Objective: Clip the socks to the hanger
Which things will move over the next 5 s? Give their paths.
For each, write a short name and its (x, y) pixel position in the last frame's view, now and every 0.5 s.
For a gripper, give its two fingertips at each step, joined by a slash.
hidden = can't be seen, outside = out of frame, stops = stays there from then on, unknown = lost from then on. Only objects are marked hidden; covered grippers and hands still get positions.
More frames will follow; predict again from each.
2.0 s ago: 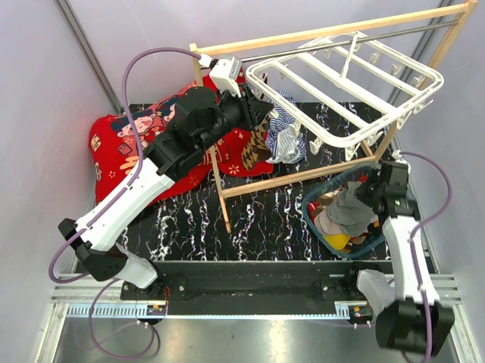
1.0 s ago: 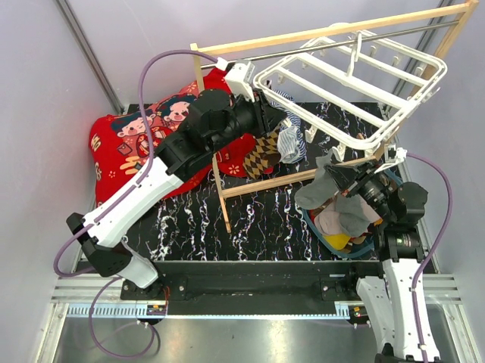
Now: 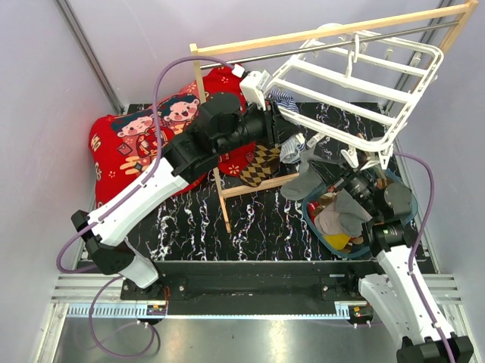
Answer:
grey sock: (302, 178) (310, 190) (305, 174) (306, 174) (303, 173) (305, 171) (294, 170) (291, 164) (290, 158) (293, 163) (303, 172)
brown argyle socks: (261, 161) (267, 163) (267, 165) (267, 165) (270, 163) (269, 165) (270, 163) (266, 160) (264, 153) (265, 161) (269, 170)
robot's left gripper: (295, 127)/(299, 128) (296, 127)/(300, 128) (299, 129)/(303, 130) (300, 129)/(304, 130) (300, 130)/(303, 131) (302, 130)/(305, 132) (298, 130)/(309, 134) (291, 127)/(306, 131) (287, 125)/(304, 130) (280, 128)/(299, 136) (294, 141)/(310, 155)
robot's right gripper: (311, 159)/(311, 159) (313, 166)/(313, 166) (313, 154)/(313, 154) (313, 150)/(313, 150) (312, 148)/(312, 148) (311, 145)/(311, 145) (311, 148)/(315, 144) (315, 164)/(326, 157) (313, 178)/(327, 171) (319, 191)/(338, 183) (326, 184)/(348, 174)

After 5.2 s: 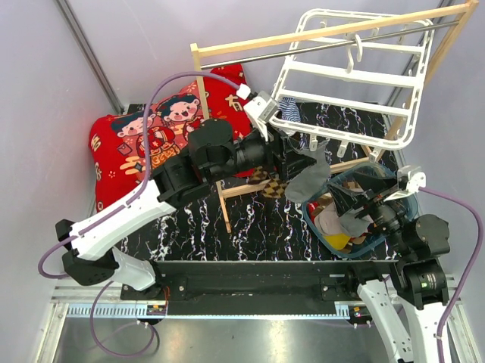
white clip hanger: (351, 79) (350, 78) (349, 77) (349, 79) (351, 77) (350, 78) (350, 79) (352, 79) (346, 76) (329, 73) (322, 73)
grey sock: (309, 176) (312, 177) (315, 178) (308, 179) (309, 179) (311, 178) (311, 178) (305, 178) (304, 176) (289, 173) (277, 175)
brown argyle socks: (271, 174) (276, 176) (280, 177) (274, 179) (271, 179) (272, 180) (271, 179) (269, 176) (272, 173) (261, 170) (252, 170)
blue striped socks: (290, 130) (291, 132) (291, 133) (292, 134) (292, 132) (291, 132) (290, 132) (291, 132) (291, 130) (287, 123) (285, 120)
robot's left gripper: (299, 144)/(316, 158) (298, 143)/(316, 156) (296, 141)/(315, 154) (297, 141)/(315, 155) (298, 142)/(316, 155) (300, 143)/(318, 156) (301, 143)/(319, 156) (307, 142)/(324, 155) (306, 142)/(324, 153) (294, 135)/(314, 143) (283, 134)/(302, 140)
robot's right gripper: (330, 182)/(353, 172) (332, 178)/(356, 169) (344, 168)/(372, 161) (340, 154)/(361, 147) (336, 150)/(351, 144) (334, 150)/(348, 145) (336, 149)/(342, 147) (329, 148)/(333, 146) (321, 144)/(325, 142) (297, 147)/(301, 145) (289, 148)/(294, 145)

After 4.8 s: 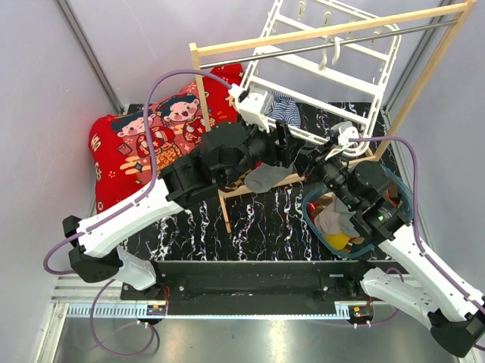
white clip hanger: (320, 73) (328, 74) (347, 78) (344, 77) (343, 78) (344, 79) (344, 80) (344, 79) (344, 77) (350, 77) (357, 77)
grey sock: (270, 173) (288, 177) (294, 181) (305, 195) (322, 185) (321, 171) (303, 170) (291, 169) hidden (278, 162) (283, 159)
brown argyle socks: (244, 168) (262, 174) (270, 177) (279, 188) (285, 182) (281, 171) (272, 165) (264, 160) (259, 158) (261, 156) (265, 153)
blue striped socks: (284, 119) (286, 122) (289, 127) (290, 130) (291, 132) (292, 130) (291, 128) (290, 126) (287, 124) (287, 125) (290, 132)
robot's left gripper: (283, 134)/(304, 140) (285, 135)/(302, 141) (293, 137)/(310, 143) (295, 134)/(312, 140) (297, 123)/(314, 130) (294, 115)/(312, 121) (294, 114)/(312, 121) (288, 118)/(305, 125) (293, 136)/(308, 145) (295, 136)/(312, 142) (295, 129)/(312, 134)
robot's right gripper: (289, 148)/(293, 146) (289, 151)/(297, 147) (302, 158)/(313, 154) (306, 162)/(328, 151) (307, 170)/(333, 158) (325, 182)/(351, 171) (327, 176)/(349, 165) (310, 163)/(331, 152) (298, 160)/(317, 148) stops

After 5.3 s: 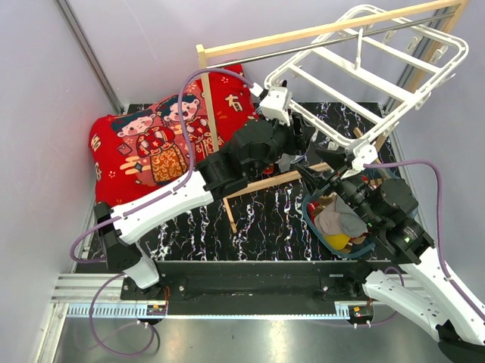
white clip hanger: (361, 78) (359, 79) (355, 81) (347, 83) (345, 84) (352, 86) (352, 86) (350, 83) stops
grey sock: (286, 158) (290, 158) (292, 159) (288, 169) (288, 161) (284, 161) (287, 160) (284, 156) (289, 165) (287, 161) (286, 160)
brown argyle socks: (267, 151) (268, 151) (267, 154) (260, 169) (262, 163) (257, 159) (262, 157) (253, 153) (261, 162) (257, 158) (260, 158)
blue striped socks: (291, 136) (284, 134) (277, 132) hidden hidden (290, 126) stops
robot's left gripper: (298, 124)/(313, 128) (305, 127)/(310, 128) (313, 129)/(317, 130) (321, 143)/(323, 145) (322, 144)/(324, 146) (312, 134)/(315, 136) (309, 134)/(311, 137) (312, 140)/(314, 143) (315, 140)/(317, 143) (309, 136)/(314, 142) (304, 135)/(309, 138)
robot's right gripper: (296, 163)/(315, 149) (298, 164)/(317, 150) (305, 170)/(325, 157) (302, 170)/(319, 161) (302, 163)/(316, 156) (293, 154)/(306, 147) (301, 151)/(311, 142) (306, 149)/(314, 141) (310, 147)/(313, 144) stops

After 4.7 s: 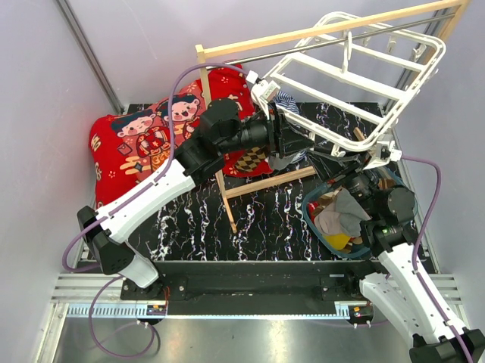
grey sock: (283, 157) (287, 163) (286, 158) (293, 162) (293, 167) (293, 163) (290, 166) stops
brown argyle socks: (252, 154) (264, 160) (255, 159) (265, 162) (259, 168) (265, 165) (260, 165) (260, 163) (262, 156) hidden hidden
blue striped socks: (289, 126) (291, 126) (290, 126) (288, 124) (287, 123) (286, 123) (286, 123) (289, 126) (281, 127) (277, 127) (274, 126)
robot's left gripper: (308, 135)/(314, 141) (304, 135)/(306, 136) (305, 134)/(307, 135) (315, 136)/(317, 137) (319, 137)/(321, 138) (320, 139)/(321, 140) (319, 138)/(321, 139) (304, 141)/(321, 146) (302, 132)/(323, 139) (300, 139)/(322, 146) (310, 139)/(323, 143)
robot's right gripper: (308, 150)/(312, 146) (308, 150)/(311, 147) (314, 166)/(322, 157) (311, 162)/(313, 157) (316, 158)/(317, 150) (317, 154)/(319, 148) (317, 149)/(317, 148) (311, 149)/(312, 148) stops

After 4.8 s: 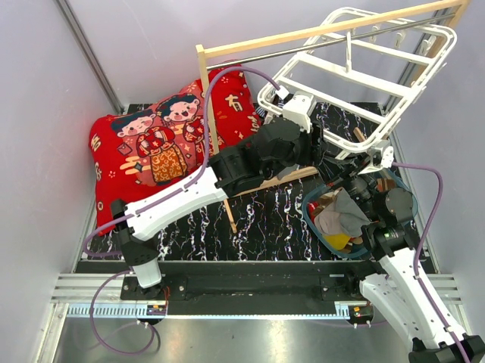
grey sock: (288, 164) hidden hidden hidden (289, 153) (288, 156) (289, 154) (290, 156) (289, 155) (287, 156) (285, 155)
grey sock: (352, 214) (352, 214) (352, 214) (352, 214) (352, 214) (352, 214) (352, 214) (352, 214) (351, 213) (349, 207) (340, 187)
blue striped socks: (274, 126) (275, 124) (275, 122) (275, 121) (283, 131) stops
robot's left gripper: (309, 139)/(326, 144) (306, 137)/(323, 142) (310, 137)/(324, 141) (313, 137)/(322, 139) (308, 125)/(312, 126) (305, 123)/(309, 124) (305, 125)/(310, 126) stops
robot's right gripper: (312, 151)/(314, 150) (313, 151)/(315, 150) (314, 151)/(316, 150) (314, 151)/(315, 150) (311, 166)/(326, 160) (325, 194)/(340, 201) (336, 203)/(352, 210) (350, 197)/(360, 203) (345, 199)/(354, 204) (348, 196)/(348, 196) (343, 179)/(343, 179)

